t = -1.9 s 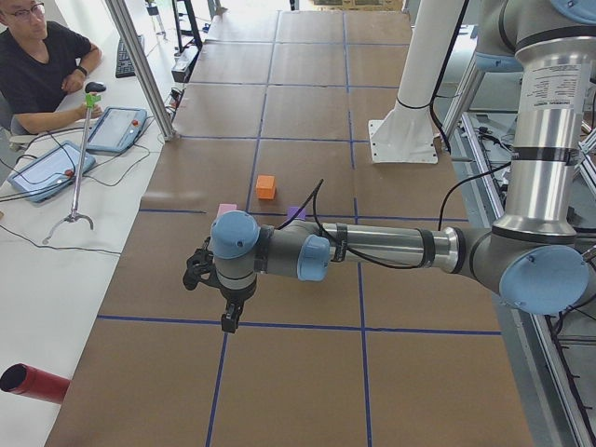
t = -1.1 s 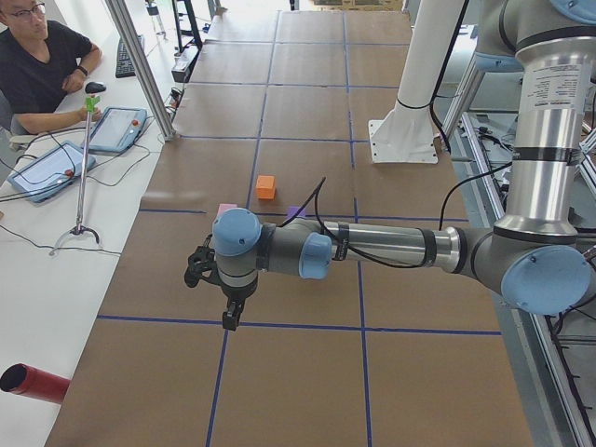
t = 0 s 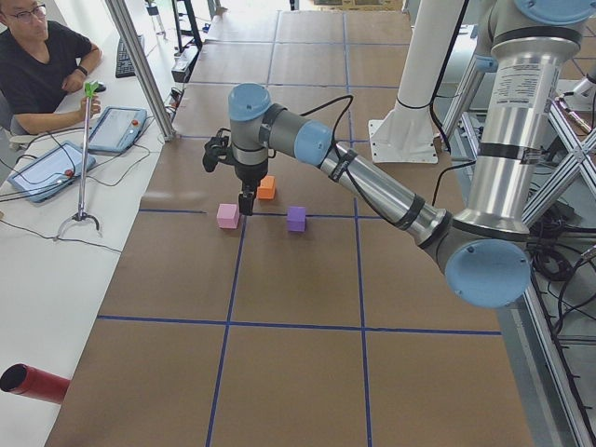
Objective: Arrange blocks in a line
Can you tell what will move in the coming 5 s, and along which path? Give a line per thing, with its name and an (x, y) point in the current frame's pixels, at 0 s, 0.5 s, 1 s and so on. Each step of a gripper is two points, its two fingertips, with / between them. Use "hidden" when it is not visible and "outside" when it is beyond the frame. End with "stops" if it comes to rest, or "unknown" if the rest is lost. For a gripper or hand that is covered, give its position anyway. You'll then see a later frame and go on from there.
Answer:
robot's left gripper: (248, 213)/(256, 187) (267, 156)/(272, 134) (282, 148)/(285, 127) (277, 163)/(281, 144) (271, 183)/(274, 164) (271, 191)/(273, 173) (270, 194)/(272, 176) (268, 196)/(270, 179) (266, 197)/(268, 179) (266, 197)/(267, 180) (266, 196)/(267, 184)

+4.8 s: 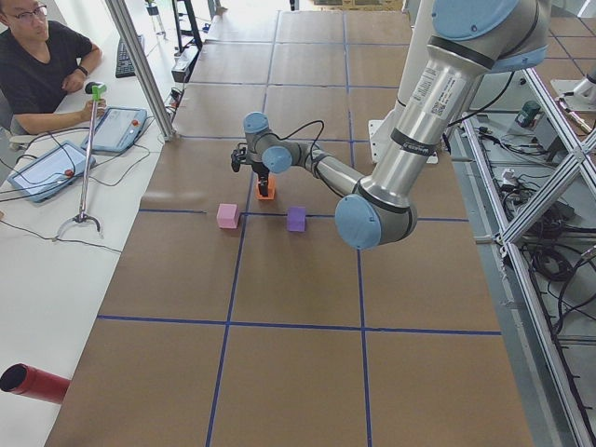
orange cube: (265, 188) (262, 182) (259, 176) (255, 179) (251, 185) (247, 190) (244, 198) (244, 205) (255, 209) (260, 213) (263, 217)
robot's left gripper: (265, 197)/(267, 181) (265, 196)/(266, 185) (260, 186)/(261, 175) (259, 167)/(259, 156) (257, 169)/(260, 158) (247, 194)/(250, 182) (245, 207)/(248, 194) (243, 213)/(245, 200) (254, 217)/(256, 204) (262, 220)/(263, 207) (262, 225)/(264, 213)

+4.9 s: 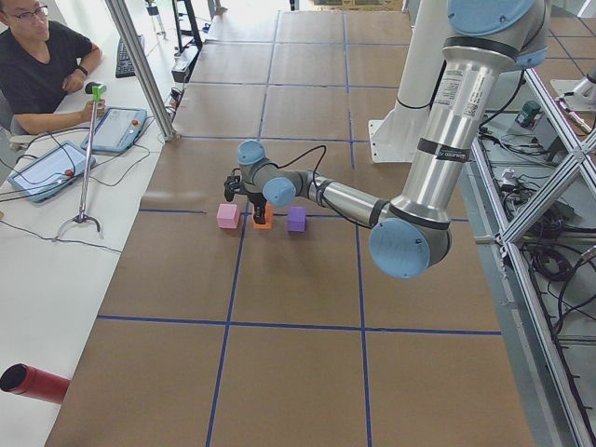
robot's left gripper: (262, 224)/(264, 212) (261, 228)/(263, 215) (262, 227)/(263, 215) (264, 226)/(265, 213) (265, 226)/(266, 213) (264, 228)/(267, 208) (264, 221)/(267, 201) (263, 207)/(266, 186) (246, 211)/(253, 191) (223, 259)/(236, 235) (237, 306)/(248, 276)

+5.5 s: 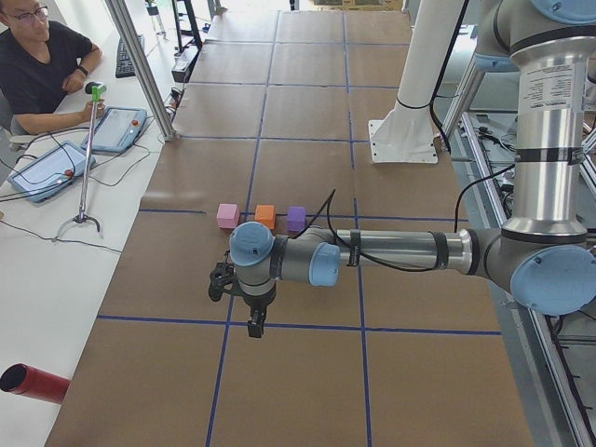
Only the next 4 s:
robot's left gripper: (259, 331)/(266, 299) (270, 350)/(274, 316) (265, 340)/(268, 305) (264, 327)/(267, 292) (267, 336)/(269, 301) (265, 340)/(267, 305) (263, 338)/(265, 303) stops

